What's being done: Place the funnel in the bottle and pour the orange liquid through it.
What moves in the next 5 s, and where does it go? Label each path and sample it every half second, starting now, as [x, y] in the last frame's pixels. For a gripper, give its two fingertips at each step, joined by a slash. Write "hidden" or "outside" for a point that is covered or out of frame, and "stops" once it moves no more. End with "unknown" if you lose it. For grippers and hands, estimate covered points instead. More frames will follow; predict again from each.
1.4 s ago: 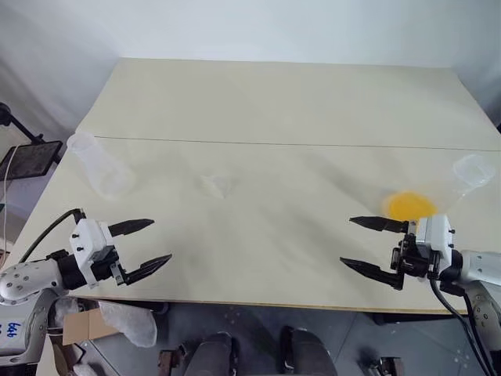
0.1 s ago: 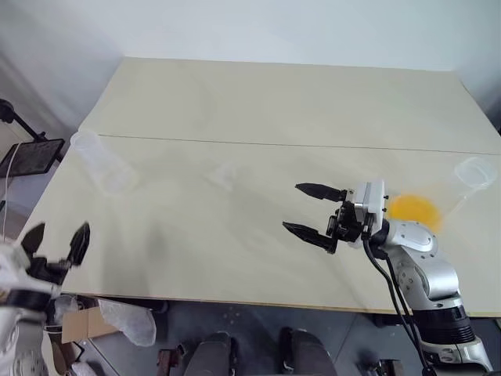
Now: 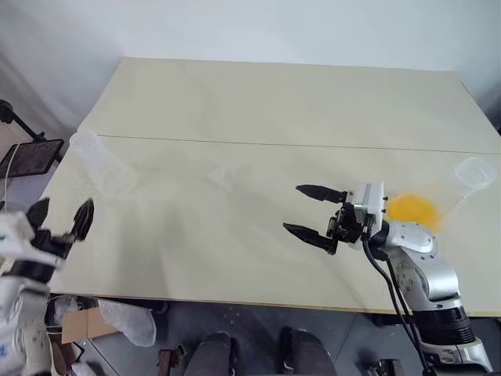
frosted plastic conical flask: [103, 165] [112, 162] [120, 159] [166, 176] [238, 195] [272, 201] [279, 199] [282, 196] [285, 194] [281, 196] [281, 196]
left gripper: [49, 197]/[92, 198] [71, 175]/[109, 177] [94, 152]/[126, 155] [163, 155]/[185, 171] [243, 171]/[255, 192] [281, 174]/[289, 198] [283, 172]/[293, 194] [286, 170]/[297, 191] [288, 168]/[302, 193] [260, 176]/[274, 206] [151, 202]/[175, 226]
right gripper: [296, 187]/[283, 223] [297, 190]/[283, 225] [299, 193]/[283, 227] [320, 198]/[300, 232] [344, 203]/[319, 235] [350, 203]/[322, 234] [344, 200]/[317, 232] [347, 200]/[319, 231] [348, 200]/[320, 231] [348, 197]/[319, 229] [342, 197]/[320, 233]

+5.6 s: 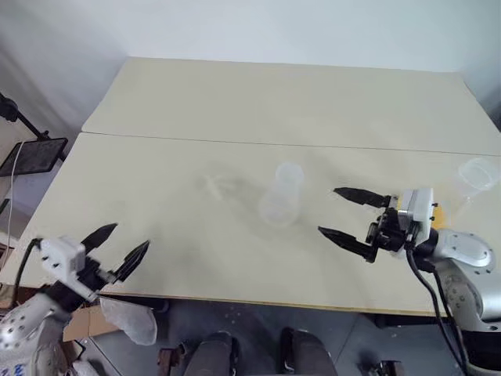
small clear funnel: [218, 182] [196, 185] [193, 186] [189, 179] [265, 128] [280, 157] [290, 164] stops
left gripper: [118, 223]/[149, 240] [175, 188]/[203, 201] [196, 179]/[211, 187] [204, 179]/[207, 182] [274, 137]/[276, 143] [281, 168]/[279, 175] [284, 158]/[282, 179] [259, 143]/[265, 182] [200, 179]/[217, 206] [222, 176]/[237, 211] [226, 183]/[241, 218]
right gripper: [333, 190]/[318, 227] [356, 179]/[339, 217] [352, 183]/[332, 219] [359, 186]/[337, 222] [366, 192]/[343, 228] [369, 192]/[341, 226] [377, 190]/[346, 221] [396, 186]/[360, 213] [497, 215]/[447, 234] [499, 223]/[470, 231] [495, 189]/[451, 190]

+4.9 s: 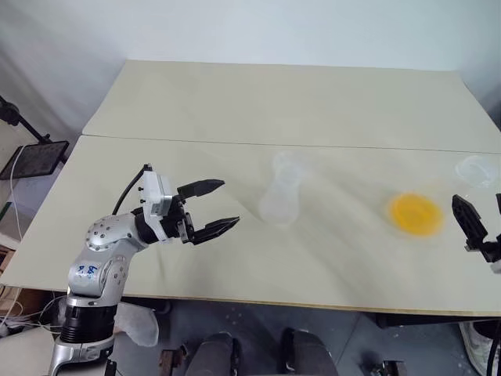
tall clear plastic carafe: [440, 196] [440, 196] [438, 194] [382, 162] [357, 137] [359, 119] [361, 114] [362, 109] [361, 108] [359, 106] [357, 104]
left gripper: [225, 183]/[240, 218] [227, 183]/[243, 219] [230, 183]/[246, 220] [231, 180]/[246, 218] [236, 177]/[251, 214] [236, 176]/[252, 214] [236, 176]/[253, 213] [237, 175]/[253, 213] [237, 174]/[254, 211] [236, 174]/[254, 211] [233, 177]/[251, 213]
right gripper: [499, 193]/[455, 195] [479, 169]/[437, 171] [473, 164]/[441, 166] [396, 125]/[365, 139] [345, 112]/[324, 145] [320, 114]/[311, 152] [318, 115]/[311, 149] [315, 115]/[311, 147] [312, 117]/[310, 148] [308, 119]/[308, 148] [306, 119]/[306, 148]

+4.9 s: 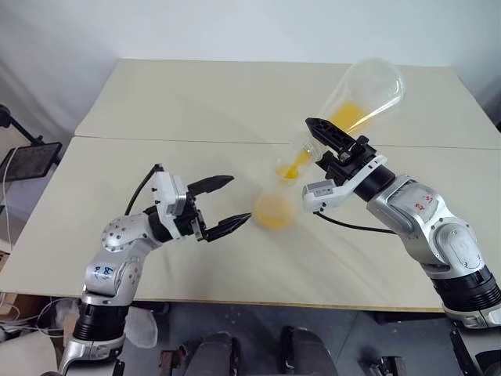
tall clear plastic carafe: [357, 105] [358, 102] [359, 99] [358, 96] [357, 95] [361, 92] [369, 107] [412, 149] [443, 178] [446, 182] [446, 182]
right gripper: [305, 120]/[306, 149] [306, 118]/[308, 147] [306, 116]/[308, 145] [305, 115]/[308, 144] [304, 116]/[308, 145] [307, 113]/[310, 142] [330, 104]/[319, 136] [417, 127]/[391, 142] [472, 146]/[436, 148] [486, 129]/[460, 127] [499, 94]/[478, 89]

